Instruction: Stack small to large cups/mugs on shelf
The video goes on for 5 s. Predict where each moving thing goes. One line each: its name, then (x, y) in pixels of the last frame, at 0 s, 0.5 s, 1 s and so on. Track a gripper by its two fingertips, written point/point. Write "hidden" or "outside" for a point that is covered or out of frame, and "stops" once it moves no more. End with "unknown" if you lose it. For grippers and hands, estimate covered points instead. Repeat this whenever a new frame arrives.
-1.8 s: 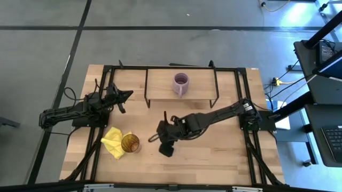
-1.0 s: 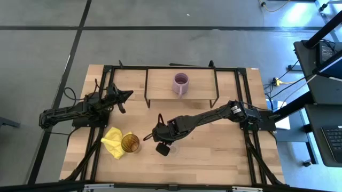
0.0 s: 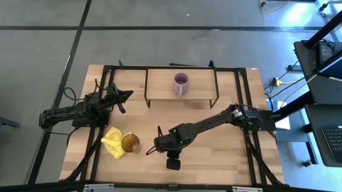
robot's right gripper: (170, 158)/(170, 158) (163, 157)/(164, 156) (166, 157)/(167, 151) (174, 159)/(174, 159) (175, 163)/(176, 156) (178, 161)/(179, 155) (172, 158)/(173, 152) (176, 144)/(180, 139) (176, 149)/(178, 142) stops

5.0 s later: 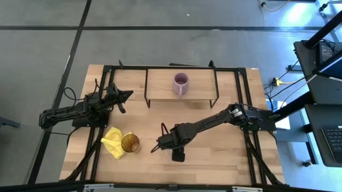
robot's right gripper: (177, 149)/(177, 143) (177, 146)/(177, 145) (177, 148)/(176, 148) (180, 157)/(179, 157) (182, 158)/(178, 156) (176, 159)/(173, 154) (185, 149)/(188, 145) (191, 164)/(196, 162) (187, 164)/(192, 164) (191, 163)/(196, 164) (192, 161)/(197, 161)

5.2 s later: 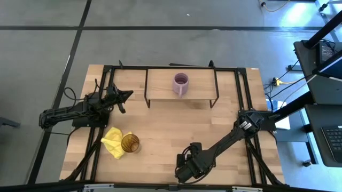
small clear glass: hidden hidden hidden hidden (189, 108) (193, 94) (208, 102) (210, 99) (208, 91) (204, 86) (202, 85)
robot's right gripper: (193, 161)/(197, 161) (194, 160)/(194, 160) (195, 154)/(195, 154) (193, 128)/(194, 128) (196, 104)/(196, 104) (199, 87)/(199, 87) (212, 97)/(212, 97) (215, 92)/(215, 92) (214, 87)/(214, 87) (213, 80)/(213, 80) (206, 83)/(206, 83)

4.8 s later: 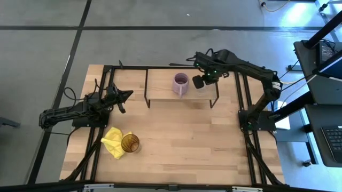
robot's left gripper: (133, 91)/(133, 91) (133, 91)/(133, 91) (133, 91)/(133, 91) (133, 91)/(133, 91) (133, 91)/(133, 91) (133, 91)/(133, 91) (133, 91)/(133, 91) (133, 91)/(133, 91) (133, 91)/(133, 91) (129, 88)/(129, 88) (98, 84)/(98, 84)
robot's right gripper: (206, 84)/(207, 84) (206, 76)/(207, 76) (208, 78)/(208, 78) (207, 79)/(209, 78) (206, 79)/(210, 77) (198, 70)/(201, 68) (187, 74)/(187, 74) (167, 81)/(167, 80) (160, 104)/(160, 104) (158, 110)/(158, 109) (162, 112)/(161, 112)

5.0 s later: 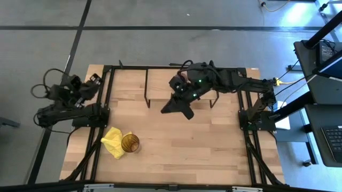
robot's left gripper: (98, 84)/(98, 84) (97, 84)/(97, 84) (97, 84)/(97, 84) (107, 86)/(107, 86) (109, 86)/(109, 86) (114, 90)/(114, 90) (124, 103)/(124, 103) (120, 118)/(120, 118) (124, 131)/(124, 135) (125, 134)/(127, 139) (126, 133)/(127, 138)
robot's right gripper: (162, 112)/(161, 112) (183, 123)/(182, 122) (201, 122)/(201, 121) (217, 119)/(216, 119) (220, 124)/(219, 124) (216, 130)/(216, 130) stops

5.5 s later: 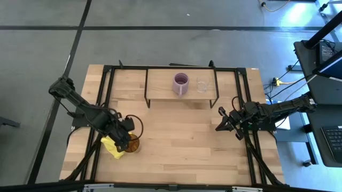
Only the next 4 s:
tall amber tumbler: (131, 143) (131, 143) (131, 143) (131, 143) (133, 143) (141, 103) (151, 85) (154, 80) (158, 75)
robot's left gripper: (127, 133)/(128, 138) (129, 132)/(130, 137) (126, 136)/(127, 141) (130, 136)/(130, 138) (132, 134)/(132, 134) (135, 93)/(135, 93) (146, 76)/(146, 76) (151, 64)/(151, 64) (152, 65)/(152, 65)

